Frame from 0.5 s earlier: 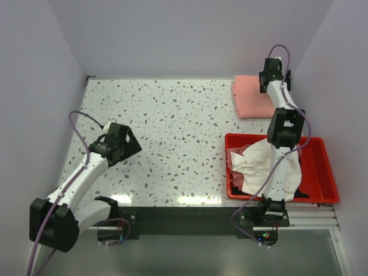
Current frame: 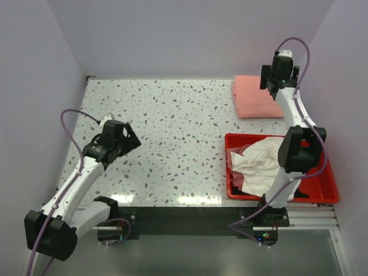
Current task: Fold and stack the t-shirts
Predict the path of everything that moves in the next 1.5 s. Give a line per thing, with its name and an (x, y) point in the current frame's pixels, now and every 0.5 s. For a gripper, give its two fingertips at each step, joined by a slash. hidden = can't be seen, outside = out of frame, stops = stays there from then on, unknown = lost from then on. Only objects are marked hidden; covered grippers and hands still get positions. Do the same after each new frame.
robot's left gripper: (120, 152)/(138, 142) (119, 149)/(137, 138) (112, 150)/(130, 139) (107, 152)/(124, 140)
robot's right gripper: (268, 84)/(289, 86) (237, 96)/(259, 96) (223, 136)/(243, 134) (218, 145)/(236, 142)

